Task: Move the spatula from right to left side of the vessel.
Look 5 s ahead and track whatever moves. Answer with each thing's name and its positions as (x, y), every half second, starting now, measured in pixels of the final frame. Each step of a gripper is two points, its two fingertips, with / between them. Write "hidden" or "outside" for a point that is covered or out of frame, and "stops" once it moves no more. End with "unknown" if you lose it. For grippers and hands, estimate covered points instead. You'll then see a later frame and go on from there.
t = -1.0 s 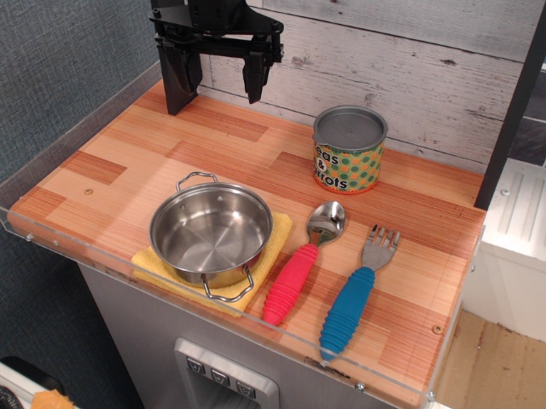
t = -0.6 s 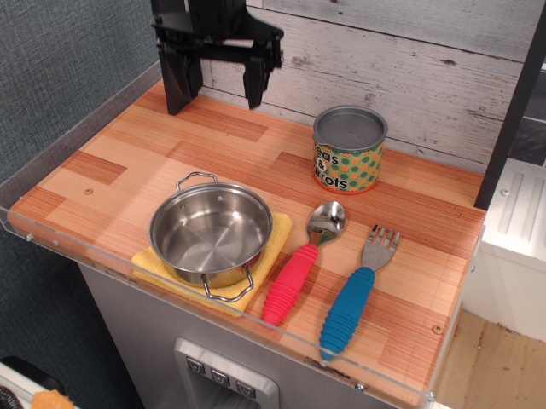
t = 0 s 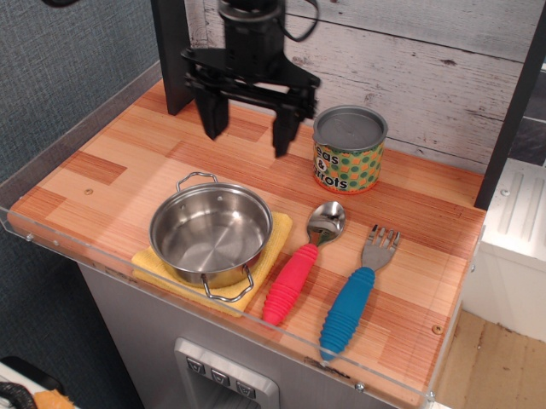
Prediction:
fork with blue handle: (357, 291) (357, 291) (357, 291) (357, 291) (357, 291) (342, 280) (267, 236) (192, 191) (143, 176) (131, 178) (135, 188)
black robot gripper: (214, 139)/(280, 157) (249, 186)/(320, 207) (290, 231)/(361, 256) (320, 275)/(388, 302) (332, 299)/(383, 320) (323, 288)/(358, 302) (249, 244)/(284, 256) (175, 200)/(210, 210) (127, 186)/(158, 195) (114, 186)/(139, 198) (117, 195)/(141, 208)

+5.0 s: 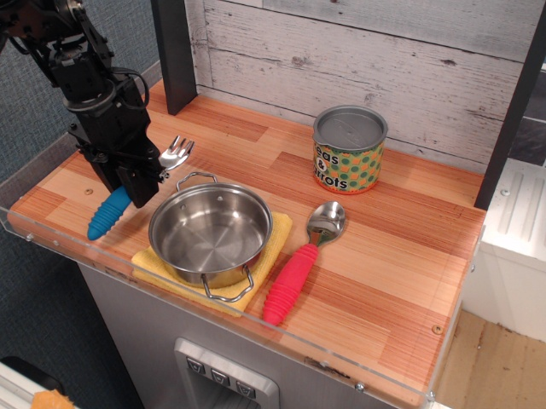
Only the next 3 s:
fork with blue handle: (135, 188) (131, 193) (131, 201) stops
black robot gripper: (117, 195)/(141, 208) (115, 200)/(139, 212) (106, 203)/(143, 218) (90, 192)/(135, 209) (76, 168)/(131, 181) (135, 127)/(192, 137) (189, 99)/(245, 110)

